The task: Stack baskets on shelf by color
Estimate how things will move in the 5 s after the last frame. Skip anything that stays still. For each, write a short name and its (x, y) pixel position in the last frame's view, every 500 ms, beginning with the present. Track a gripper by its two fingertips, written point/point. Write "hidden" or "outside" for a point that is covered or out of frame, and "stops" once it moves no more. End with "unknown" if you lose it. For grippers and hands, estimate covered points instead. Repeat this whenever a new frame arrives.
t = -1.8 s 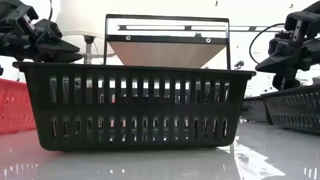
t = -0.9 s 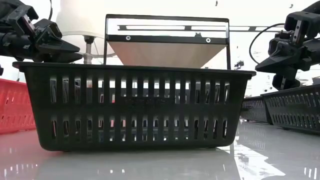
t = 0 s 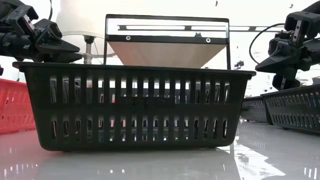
robot's left gripper: (96, 65)/(95, 61) (96, 66)/(95, 61) (96, 66)/(95, 61) (96, 66)/(95, 61) (98, 62)/(97, 57) (96, 18)/(93, 12) outside outside outside outside outside
robot's right gripper: (262, 75)/(262, 75) (262, 75)/(262, 75) (262, 75)/(262, 75) (262, 75)/(262, 75) (253, 54)/(253, 54) (251, 45)/(251, 45) (251, 46)/(251, 46) (250, 10)/(250, 10) outside outside outside

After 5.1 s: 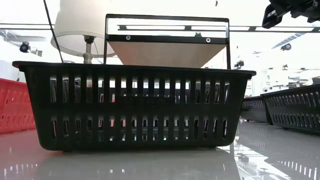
black slotted basket: (134, 106) (134, 106) (134, 106) (134, 106) (134, 106) (134, 106) (134, 106) (144, 84) (160, 50) hidden (169, 31)
robot's left gripper: outside (143, 44)/(143, 26) (149, 30)/(150, 10) (158, 18)/(157, 7) (135, 31)/(132, 10) (163, 60)/(164, 38) (167, 93)/(171, 84) (170, 81)/(170, 81) outside outside (174, 25)/(174, 25)
robot's right gripper: outside (260, 2)/(260, 2) (260, 3)/(260, 3) (259, 3)/(259, 3) (259, 4)/(259, 4) (259, 4)/(259, 4) (259, 5)/(259, 5) (259, 6)/(259, 6) (259, 7)/(259, 7) stops

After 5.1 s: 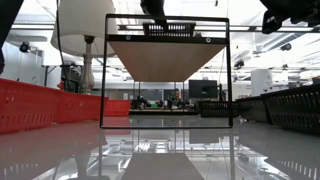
robot's left gripper: (173, 32)/(173, 32) (167, 51)/(167, 51) (167, 55)/(167, 55) (166, 54)/(167, 55) (166, 26)/(166, 26) outside outside outside outside stops
robot's right gripper: (259, 8)/(259, 8) (259, 8)/(259, 8) (259, 8)/(259, 8) (259, 8)/(259, 8) (259, 8)/(259, 8) (257, 16)/(257, 16) (243, 35)/(243, 35) (241, 27)/(240, 29) (263, 52)/(262, 55) (281, 55)/(281, 61) (268, 69)/(272, 69)

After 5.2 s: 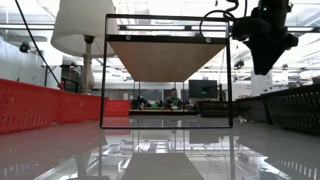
black slotted basket: (264, 109) (264, 109) (265, 109) (263, 108) (254, 89) (229, 43) (187, 20) (165, 31) (164, 41) hidden hidden
robot's right gripper: (258, 73)/(263, 73) (252, 84)/(260, 85) (252, 95)/(260, 95) (256, 101)/(259, 100) (260, 84)/(260, 84) (236, 31)/(236, 31) (194, 14)/(194, 14) (172, 33)/(172, 33) (172, 42)/(172, 42) (171, 46)/(171, 47) (184, 28)/(184, 30)

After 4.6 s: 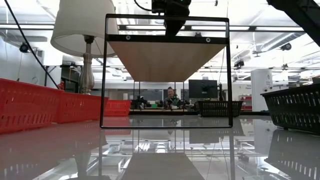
red slotted basket: (73, 107) (73, 107) (73, 107) (73, 107) (73, 107) (73, 107) (73, 107) (73, 107) (72, 107) (71, 97) (90, 55)
robot's left gripper: outside outside outside outside (131, 25)/(132, 21) (105, 64)/(107, 63) (100, 73)/(106, 70) (100, 89)/(109, 87) (97, 100)/(106, 98) (98, 98)/(99, 98) (106, 41)/(106, 41)
robot's right gripper: (172, 46)/(171, 47) (187, 18)/(187, 19) outside outside outside outside stops

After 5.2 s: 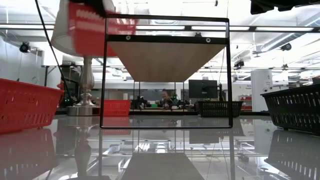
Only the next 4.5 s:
red slotted basket: (102, 31) (163, 22) (166, 34) (167, 40) stops
robot's left gripper: (119, 23)/(119, 23) (169, 16)/(169, 16) (173, 33)/(173, 33) (175, 26)/(176, 26) (175, 10)/(175, 8) (173, 22)/(173, 21) (170, 26)/(171, 25) (165, 44)/(165, 44) (169, 36)/(170, 36) outside
robot's right gripper: outside outside outside outside (239, 1)/(239, 1) (210, 21)/(210, 21) (200, 38)/(200, 38) (205, 34)/(205, 34) (209, 36)/(209, 36) (223, 33)/(223, 33)

